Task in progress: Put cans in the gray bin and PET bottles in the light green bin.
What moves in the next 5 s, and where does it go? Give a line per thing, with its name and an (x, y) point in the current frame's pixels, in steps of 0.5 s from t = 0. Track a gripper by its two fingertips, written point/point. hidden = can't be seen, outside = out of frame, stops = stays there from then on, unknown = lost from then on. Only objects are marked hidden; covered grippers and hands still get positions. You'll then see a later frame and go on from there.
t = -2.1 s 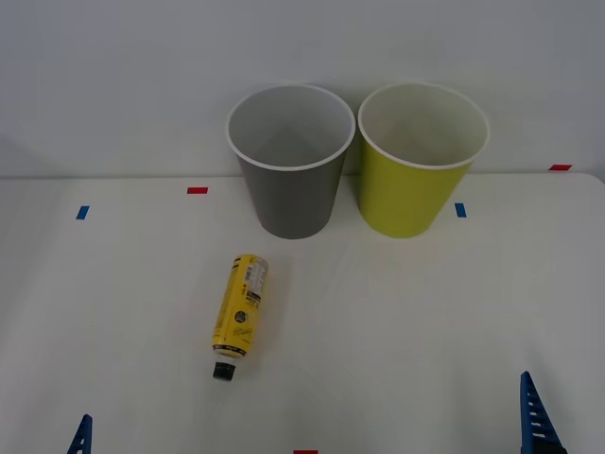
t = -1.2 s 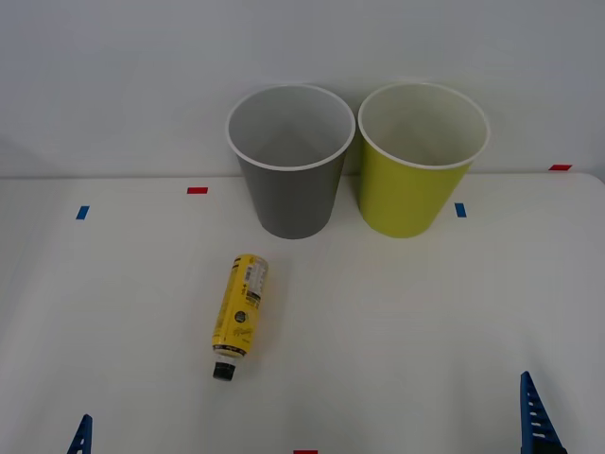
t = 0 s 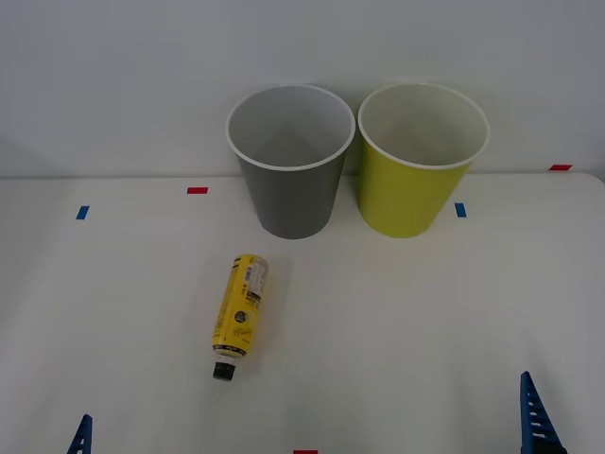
robot's left gripper: (82, 421)/outside (82, 421)/outside (82, 421)/outside (82, 421)/outside (82, 421)/outside (94, 441)/(7, 430) (118, 408)/(43, 381) (152, 385)/(86, 352) (161, 367)/(100, 336) (150, 337)/(91, 309) (157, 319)/(99, 300)

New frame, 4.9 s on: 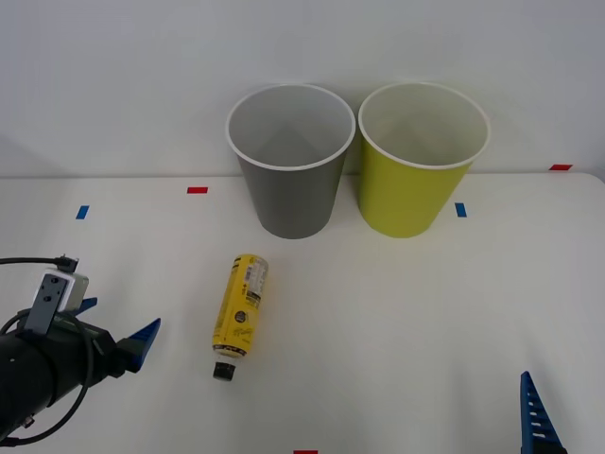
robot's left gripper: (156, 322)/(98, 302) (159, 310)/(101, 293) (167, 300)/(106, 297) (197, 282)/(136, 286) (222, 274)/(161, 278) (242, 271)/(181, 275) (267, 273)/(206, 273) (281, 273)/(222, 273) (273, 276)/(214, 275) (275, 282)/(217, 280) (279, 287)/(221, 285)

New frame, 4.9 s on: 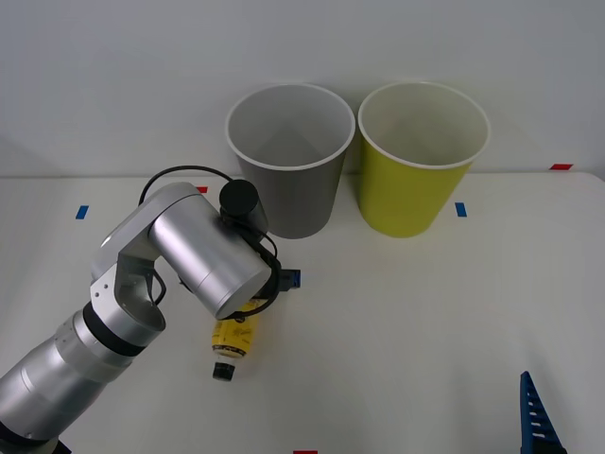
yellow-labeled PET bottle with black cap: (240, 313) (240, 313) (240, 313) (240, 313) (240, 313) (240, 313) (243, 316) (238, 319) (232, 299) (236, 262) (238, 224)
robot's left gripper: (280, 286)/(222, 284) (276, 288)/(219, 285) (281, 288)/(225, 284) (281, 299)/(227, 289) (280, 302)/(227, 292) (274, 295)/(235, 289) (263, 294)/(251, 292) (258, 297)/(246, 295) (252, 270)/(240, 268) (258, 226)/(244, 224) (270, 188)/(255, 183)

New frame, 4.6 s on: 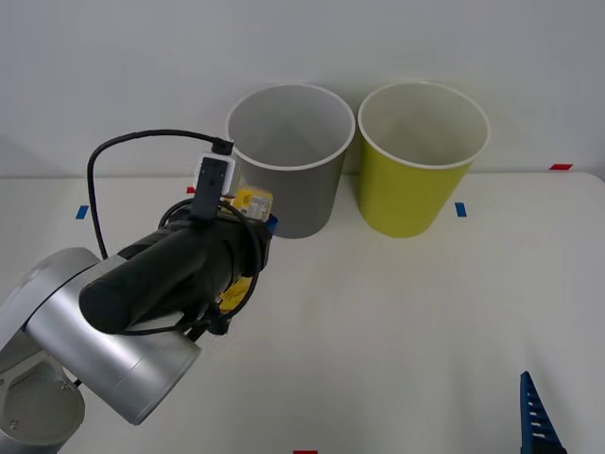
yellow-labeled PET bottle with black cap: (237, 254) (239, 216) (240, 178) (224, 149) (228, 91) (248, 45) (271, 2) (346, 0) (402, 0) (436, 0) (451, 0)
robot's left gripper: (261, 218)/(247, 215) (271, 179)/(256, 175) (269, 137)/(251, 133) (253, 108)/(235, 102) (258, 41)/(238, 36) (263, 1)/outside outside outside outside outside outside

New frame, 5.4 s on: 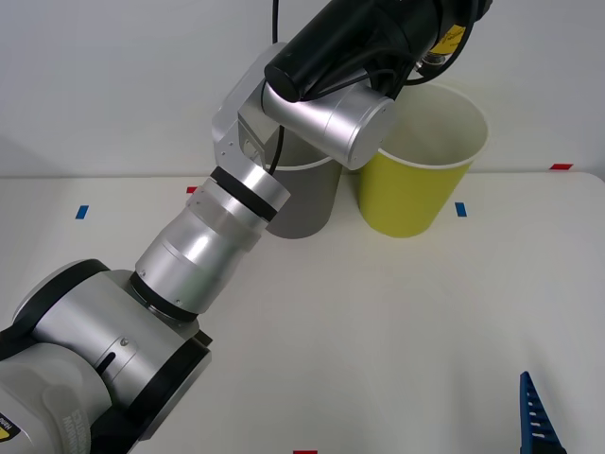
yellow-labeled PET bottle with black cap: (458, 0) (465, 0) (475, 8) (470, 7) (462, 9) (424, 119) (411, 164) (411, 178) (418, 177) (427, 174) (431, 170)
robot's left gripper: outside outside outside outside outside outside outside outside outside (331, 61)/(255, 31) (241, 128)/(167, 104)

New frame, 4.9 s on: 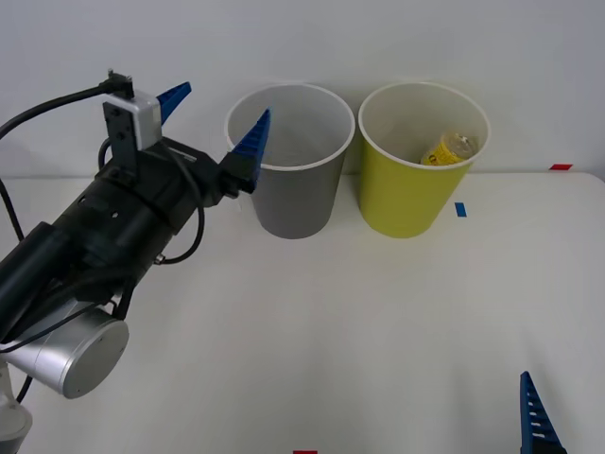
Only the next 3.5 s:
yellow-labeled PET bottle with black cap: (431, 171) (432, 167) (431, 169) (426, 172) (422, 176) (420, 177) (426, 175) (431, 171)
robot's left gripper: (263, 117)/(191, 91) (192, 162)/(115, 141) (154, 194)/(75, 177) (123, 288)/(45, 274) (109, 342)/(30, 333) (93, 373)/(10, 370) (93, 394)/(9, 388) (94, 394)/(9, 388)

